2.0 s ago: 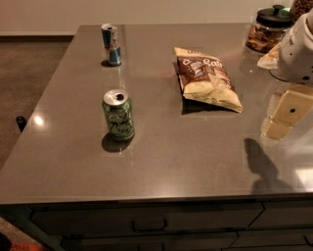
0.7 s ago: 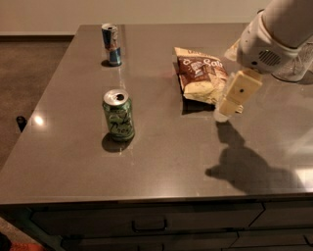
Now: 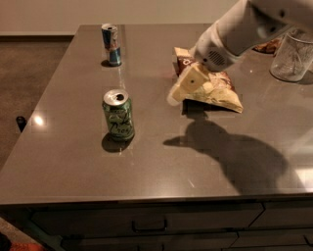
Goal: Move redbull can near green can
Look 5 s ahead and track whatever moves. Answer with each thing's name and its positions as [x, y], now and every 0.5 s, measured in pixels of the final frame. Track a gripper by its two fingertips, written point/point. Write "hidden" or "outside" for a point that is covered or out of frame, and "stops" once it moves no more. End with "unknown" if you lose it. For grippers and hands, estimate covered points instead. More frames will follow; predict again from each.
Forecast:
robot gripper: [172, 101]/[191, 51] [151, 94]/[174, 50] [132, 90]/[159, 50] [115, 86]/[145, 50] [106, 81]/[136, 48] [101, 78]/[132, 46] [101, 77]/[131, 47] [99, 70]/[126, 41] [96, 63]/[120, 36] [94, 56]/[115, 31] [90, 52]/[112, 30]

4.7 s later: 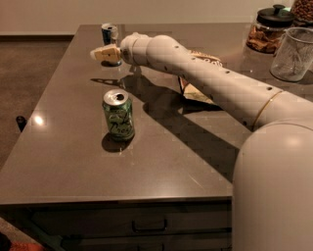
blue and silver Red Bull can: [112, 45] [112, 45] [111, 45] [110, 45] [112, 45] [106, 50] [106, 53] [109, 56] [116, 62] [126, 71] [135, 78]
robot gripper: [93, 54]/[114, 30] [88, 50]/[111, 29] [90, 45]/[111, 29] [95, 39]/[112, 29] [99, 35]/[115, 29] [93, 40]/[111, 33] [91, 44]/[111, 36] [94, 47]/[115, 38] [101, 51]/[123, 44] [111, 61]/[134, 53] [119, 69]/[143, 60]

